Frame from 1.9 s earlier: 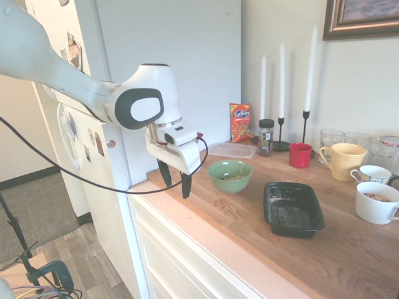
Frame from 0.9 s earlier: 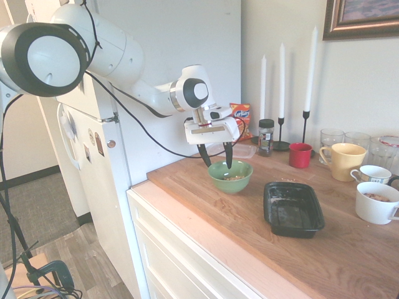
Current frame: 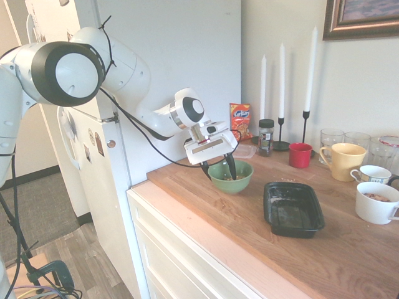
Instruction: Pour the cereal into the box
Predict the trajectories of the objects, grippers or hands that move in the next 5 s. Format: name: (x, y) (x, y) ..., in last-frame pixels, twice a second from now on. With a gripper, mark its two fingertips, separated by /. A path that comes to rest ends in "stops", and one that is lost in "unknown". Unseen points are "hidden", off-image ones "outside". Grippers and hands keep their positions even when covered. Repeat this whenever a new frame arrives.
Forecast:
green bowl: (230, 176) (230, 176) (234, 177) (237, 176) (247, 164) (261, 154) (275, 159) (278, 164) (280, 168) (277, 170) (275, 170)
ring-shaped cereal: (233, 181) (233, 181) (236, 181) (238, 181) (247, 169) (259, 160) (272, 165) (276, 171) (278, 175) (279, 184) (281, 198)
gripper: (235, 176)/(217, 181) (235, 177)/(218, 182) (231, 180)/(219, 183) (228, 181)/(224, 182) (236, 170)/(232, 171) (249, 151)/(245, 151) (264, 153)/(260, 151) (268, 155)/(263, 152) (271, 157)/(267, 153) (268, 156)/(265, 151) (268, 153)/(265, 148)

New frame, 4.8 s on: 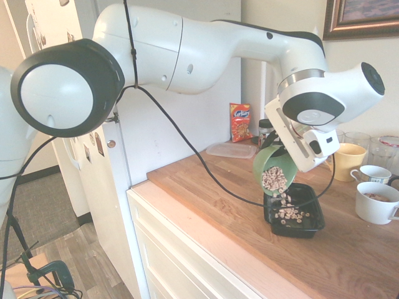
green bowl: (275, 170) (276, 170) (278, 174) (282, 172) (276, 155) (258, 150) (244, 154) (238, 161) (238, 165) (236, 171) (237, 171)
ring-shaped cereal: (279, 189) (286, 210) stops
gripper: (268, 155)/(265, 149) (270, 155)/(268, 149) (274, 159)/(271, 153) (279, 156)/(276, 150) (266, 146)/(262, 144) (248, 148)/(244, 148) (235, 154)/(231, 156) (230, 165)/(227, 167) (229, 167)/(226, 169) (228, 176)/(225, 178) (229, 176)/(225, 178)

